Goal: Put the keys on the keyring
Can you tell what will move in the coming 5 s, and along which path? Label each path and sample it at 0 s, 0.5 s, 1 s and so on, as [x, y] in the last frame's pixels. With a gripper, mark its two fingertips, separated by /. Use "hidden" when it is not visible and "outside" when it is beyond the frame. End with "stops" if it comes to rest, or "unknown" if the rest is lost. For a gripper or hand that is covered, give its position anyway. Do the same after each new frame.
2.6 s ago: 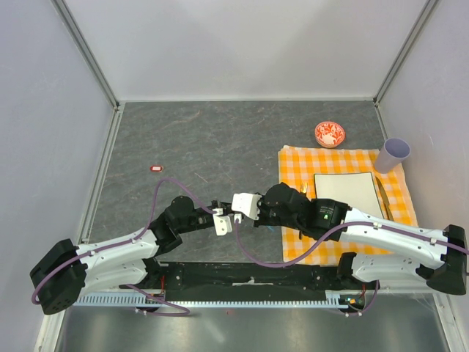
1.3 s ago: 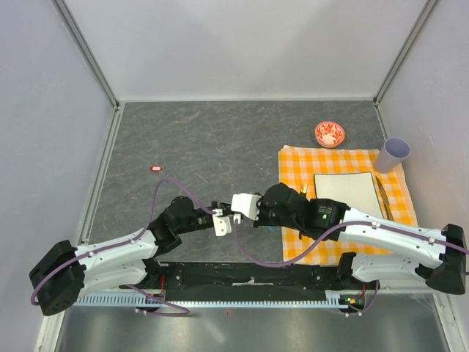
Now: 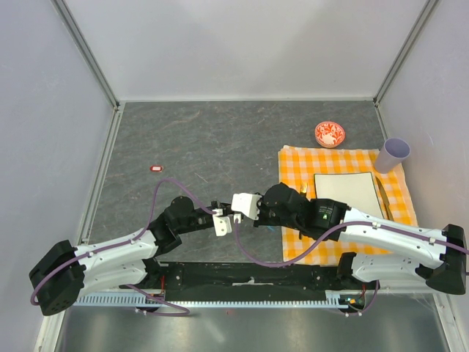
metal keyring disc with blue handle: [254, 216] [254, 216] [254, 216] [254, 216] [254, 216] hidden hidden hidden [248, 226] [249, 222] [249, 228]
robot's left gripper: [247, 206]/[247, 206] [248, 206]/[248, 206] [248, 206]/[248, 206] [247, 207]/[247, 207] [247, 207]/[247, 207] [248, 208]/[248, 208] [249, 211]/[249, 211] [248, 212]/[248, 212] [246, 210]/[246, 210] [245, 208]/[245, 208] [234, 208]/[234, 208]

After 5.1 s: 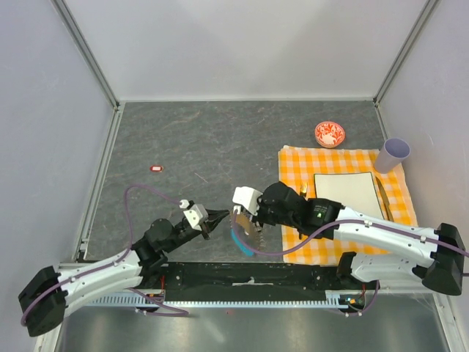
robot's left gripper: [229, 211]/[229, 211] [228, 223]/[228, 223] [237, 212]/[237, 212] [229, 220]/[229, 220] [223, 220]/[224, 221] [223, 219]/[223, 219] [226, 213]/[226, 213] [218, 209]/[224, 212] [218, 205]/[223, 208] [221, 211]/[226, 214] [226, 213]/[226, 213]

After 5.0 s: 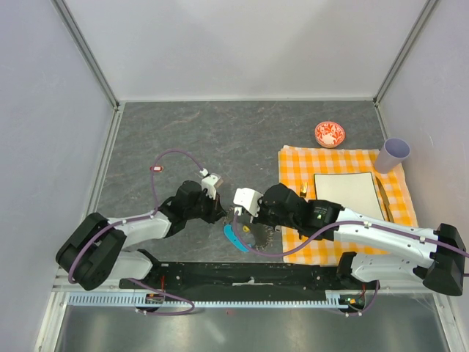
metal keyring disc with blue handle: [248, 228] [250, 227] [248, 230] [247, 230] [247, 230] [247, 230] [246, 219] [245, 218] [243, 221] stops
robot's left gripper: [226, 213]/[226, 213] [228, 210]/[228, 210] [225, 214]/[225, 214] [217, 215]/[221, 216] [221, 211]/[225, 213] [224, 215]/[224, 215] [230, 195]/[230, 195] [224, 204]/[224, 204] [217, 210]/[217, 210] [214, 211]/[217, 212] [213, 207]/[218, 208]

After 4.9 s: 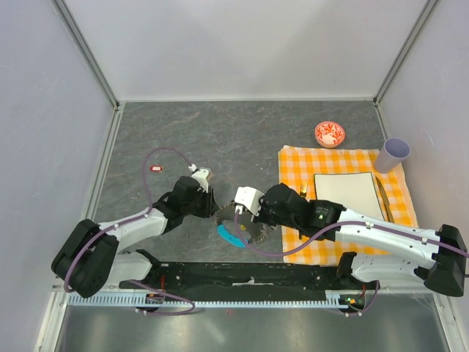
robot's left gripper: [213, 207]/[218, 208] [217, 211]/[219, 212] [218, 211]/[218, 211] [218, 213]/[218, 213] [208, 209]/[218, 209] [218, 211]/[225, 210] [221, 210]/[226, 209] [222, 195]/[227, 198] [226, 201]/[230, 205] [225, 206]/[229, 210] [222, 211]/[225, 216]
robot's right gripper: [256, 207]/[256, 207] [256, 207]/[256, 207] [256, 207]/[256, 207] [257, 206]/[257, 206] [258, 204]/[258, 204] [257, 201]/[257, 201] [258, 199]/[258, 199] [259, 198]/[259, 198] [263, 195]/[263, 195] stops

